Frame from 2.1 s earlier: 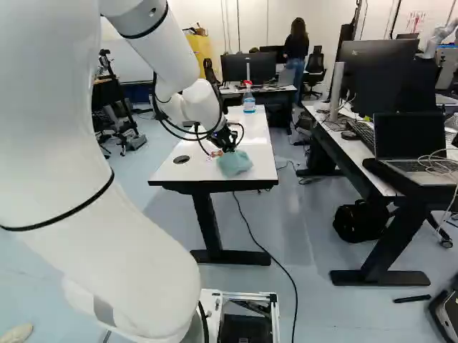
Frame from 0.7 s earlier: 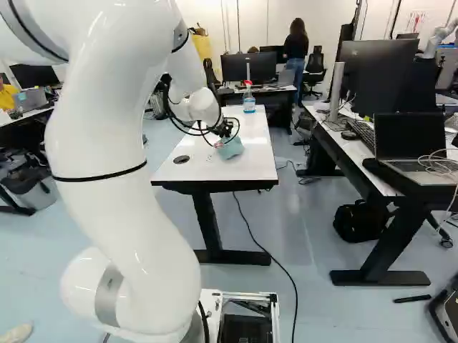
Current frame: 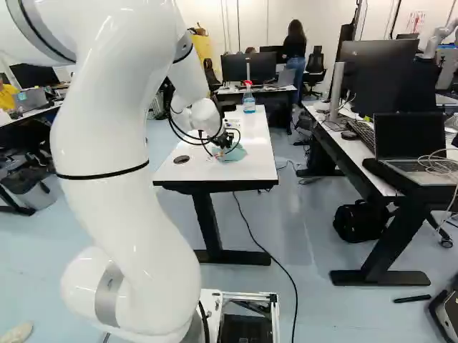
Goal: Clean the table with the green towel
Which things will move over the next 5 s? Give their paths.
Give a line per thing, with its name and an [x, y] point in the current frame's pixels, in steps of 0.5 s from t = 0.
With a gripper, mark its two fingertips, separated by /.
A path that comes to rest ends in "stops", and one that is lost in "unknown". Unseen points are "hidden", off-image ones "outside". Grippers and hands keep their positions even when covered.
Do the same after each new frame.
green towel: [230, 152] [230, 153] [230, 153] [230, 153] [226, 154] [220, 155] [215, 156] [214, 160] [220, 160] [226, 159] [225, 155]
robot's right gripper: [229, 149]/[231, 149] [229, 150]/[231, 150] [229, 151]/[231, 150] [229, 152]/[231, 152] [228, 150]/[230, 150] [219, 150]/[221, 150] [212, 154]/[214, 153] [211, 158]/[213, 158] [221, 159]/[223, 158] [227, 155]/[229, 155] [224, 150]/[226, 150]

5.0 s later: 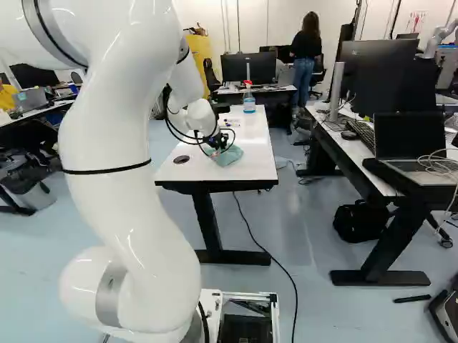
green towel: [225, 155] [218, 154] [212, 156] [209, 159] [213, 161] [221, 160] [224, 158] [225, 156] [224, 157] [221, 159] [218, 160]
robot's right gripper: [224, 150]/[226, 150] [216, 149]/[217, 149] [209, 152]/[211, 151] [207, 157]/[209, 156] [212, 159]/[214, 159] [222, 157]/[224, 157] [225, 152]/[227, 152] [224, 150]/[226, 150] [223, 149]/[225, 149] [220, 152]/[222, 151] [219, 150]/[221, 149]

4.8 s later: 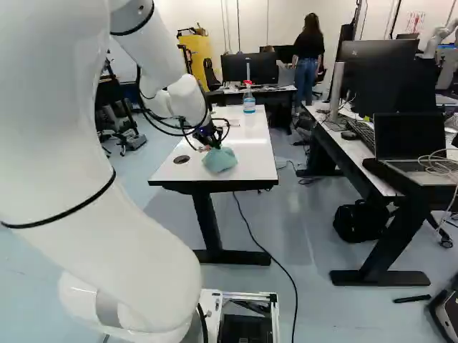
green towel: [220, 160] [215, 159] [216, 155] [219, 148] [223, 141] [233, 141] [243, 142] [250, 145] [250, 150] stops
robot's right gripper: [219, 151]/[221, 150] [216, 149]/[218, 149] [212, 153]/[215, 152] [212, 145]/[214, 145] [222, 132]/[224, 132] [233, 125]/[236, 125] [245, 127]/[247, 127] [253, 135]/[255, 135] [252, 142]/[254, 142] stops

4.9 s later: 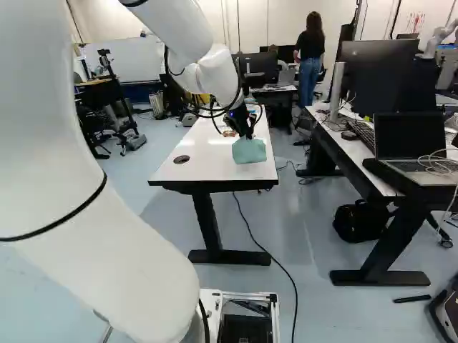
green towel: [249, 150] [249, 160] [250, 166] stops
robot's right gripper: [251, 141]/[253, 141] [249, 140]/[258, 141] [237, 137]/[268, 139] [236, 138]/[267, 139] [233, 140]/[263, 141] [227, 144]/[257, 145] [219, 149]/[248, 150] [210, 154]/[239, 155] [202, 159]/[233, 160] [198, 163]/[229, 163] [196, 164]/[227, 164]

